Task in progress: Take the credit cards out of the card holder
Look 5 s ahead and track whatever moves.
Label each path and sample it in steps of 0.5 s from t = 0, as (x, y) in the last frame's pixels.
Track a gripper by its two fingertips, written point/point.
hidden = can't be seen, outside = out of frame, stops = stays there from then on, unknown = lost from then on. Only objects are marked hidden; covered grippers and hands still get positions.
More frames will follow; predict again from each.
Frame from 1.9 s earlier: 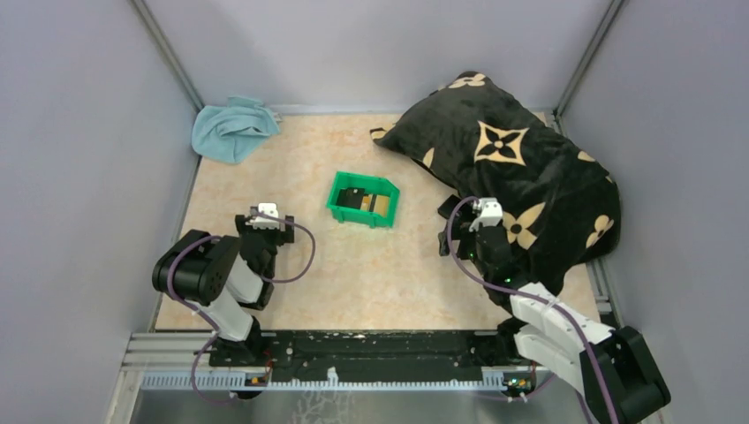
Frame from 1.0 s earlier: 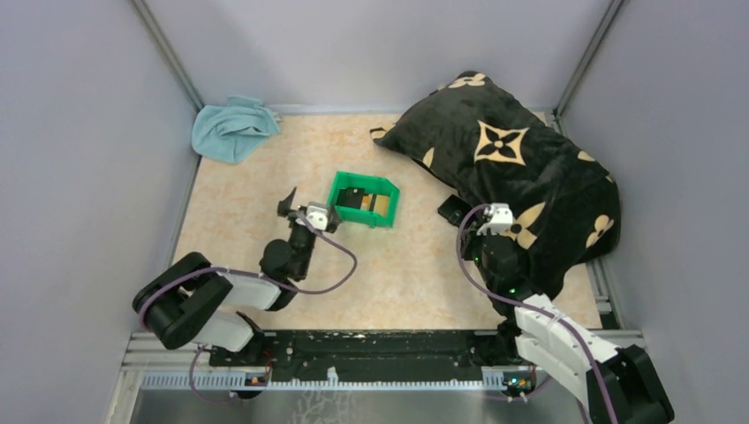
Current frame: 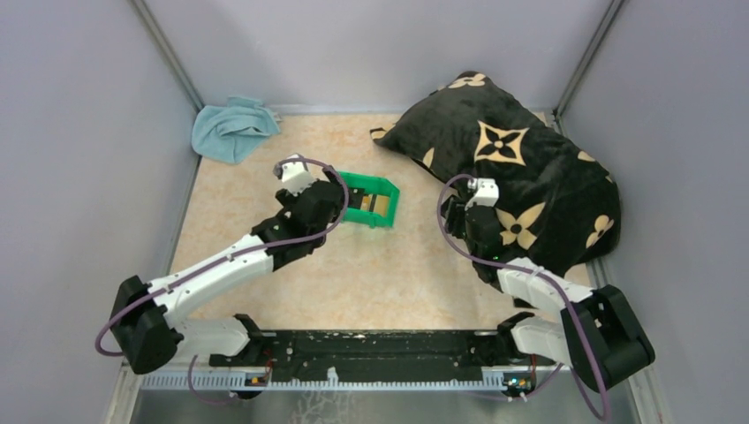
green plastic bin: (364, 199) (364, 199) (364, 199) (365, 197) (366, 196) (356, 200) (322, 190) stops
black card holder: (458, 212) (458, 212) (458, 212) (458, 212) (458, 212) (458, 212) (458, 212) (458, 212) (458, 212) (445, 220) (426, 232)
robot's left gripper: (311, 198)/(343, 183) (316, 216)/(336, 192) (334, 231)/(346, 214) (336, 222)/(350, 204) (347, 210)/(357, 197) (337, 203)/(337, 203) (296, 196)/(302, 190) (290, 200)/(310, 182) (334, 204)/(353, 199) (333, 227)/(352, 224) (335, 231)/(354, 229)
robot's right gripper: (448, 213)/(466, 214) (446, 217)/(464, 218) (444, 217)/(462, 217) (443, 217)/(461, 217) (443, 218)/(461, 218) (442, 221)/(459, 221) (440, 223)/(457, 223) (442, 222)/(453, 221) (452, 212)/(454, 212) (450, 207)/(463, 208) (451, 209)/(451, 209)

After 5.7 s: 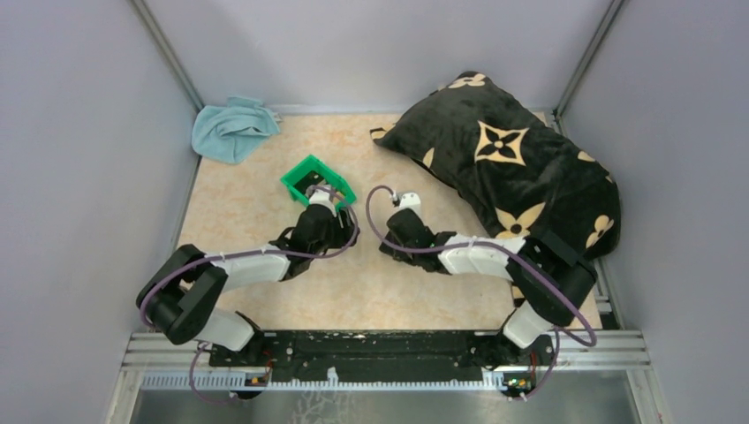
black card holder: (400, 248) (410, 266) (410, 266) (410, 266) (406, 266) (399, 266) (399, 266) (397, 265) (395, 263) stops
robot's left gripper: (339, 229)/(358, 229) (353, 230)/(359, 231) (370, 212)/(389, 216) (384, 226)/(402, 232) (388, 238)/(406, 244) (378, 246)/(396, 252) (370, 250)/(388, 257) (381, 246)/(395, 251) (376, 255)/(386, 258) (367, 263)/(374, 265) (378, 258)/(378, 258)
robot's right gripper: (398, 243)/(398, 243) (412, 263)/(412, 263) (418, 294)/(418, 294) (433, 281)/(433, 281) (431, 265)/(431, 265) (415, 246)/(415, 246) (414, 224)/(414, 224) (419, 285)/(420, 285) (415, 266)/(415, 266) (407, 243)/(408, 243) (400, 251)/(405, 248)

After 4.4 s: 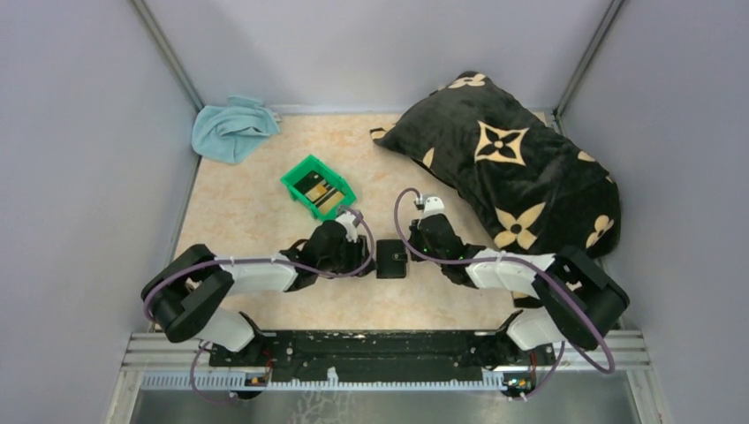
robot's right gripper: (407, 243)/(407, 243) (401, 250)/(406, 248) (399, 249)/(405, 247) (389, 254)/(401, 249) (390, 254)/(397, 251) (392, 254)/(392, 254) (399, 250)/(404, 248) (392, 264)/(406, 257) (393, 258)/(393, 258) (403, 258)/(403, 258) (395, 265)/(414, 256)

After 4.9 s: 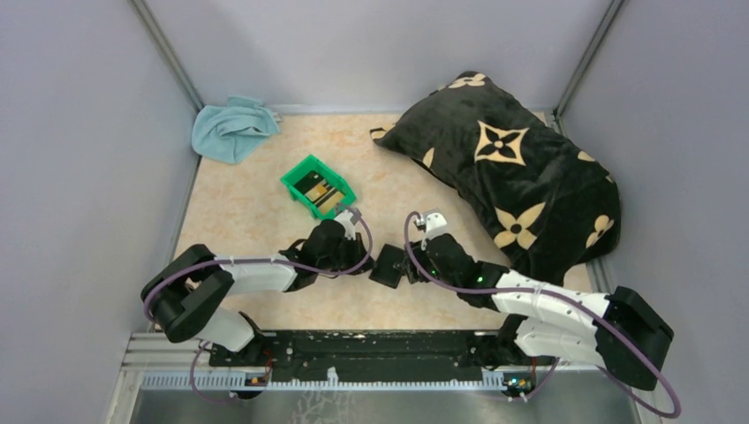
black card holder: (390, 266) (390, 266) (390, 266) (397, 268) (401, 268) (406, 270) stops
robot's left gripper: (376, 264)/(376, 264) (374, 263)/(374, 263) (373, 262)/(373, 262) (363, 246)/(368, 246) (357, 250)/(365, 251) (362, 256)/(369, 257) (377, 260)/(383, 261) (409, 267)/(415, 269) (420, 270)/(425, 271) (418, 264)/(423, 265) (385, 273)/(390, 273)
robot's right gripper: (402, 264)/(418, 257) (389, 267)/(406, 259) (402, 261)/(402, 261) (399, 243)/(399, 243) (406, 237)/(406, 237) (435, 246)/(435, 246) (446, 254)/(446, 254) (443, 258)/(443, 258) (438, 246)/(441, 246) (430, 264)/(430, 264) (424, 264)/(424, 264)

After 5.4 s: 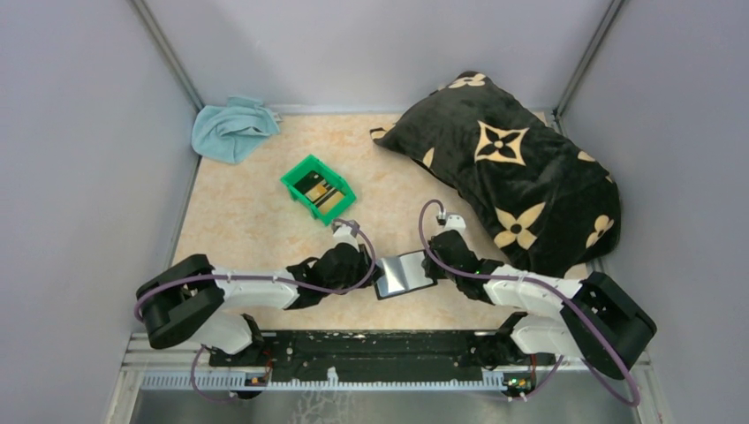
robot's left gripper: (378, 271)/(383, 271) (380, 273)/(385, 273) (395, 270)/(401, 270) (419, 250)/(425, 250) (410, 259)/(416, 259) (399, 255)/(399, 255) (397, 264)/(397, 264) (405, 268)/(405, 268) stops
robot's right gripper: (423, 263)/(423, 263) (422, 263)/(422, 263) (427, 260)/(427, 260) (427, 265)/(427, 265) (437, 270)/(437, 270) (439, 262)/(439, 262) (430, 268)/(430, 268) (415, 263)/(415, 263) (431, 265)/(431, 265) (437, 280)/(437, 280) (432, 271)/(432, 271)

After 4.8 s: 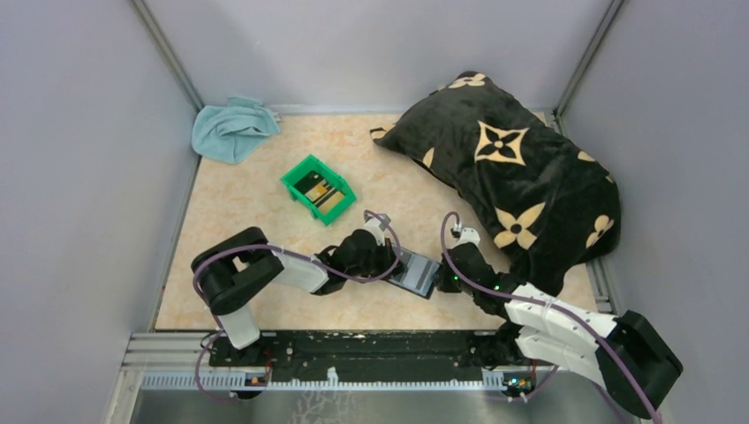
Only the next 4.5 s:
robot's right gripper: (433, 277)/(433, 277) (431, 263)/(431, 263) (437, 264)/(437, 264) (431, 266)/(431, 266) (429, 266)/(430, 266) (426, 265)/(428, 265) (424, 263)/(424, 263) (414, 261)/(414, 261) (408, 264)/(410, 264) (400, 267)/(402, 266)

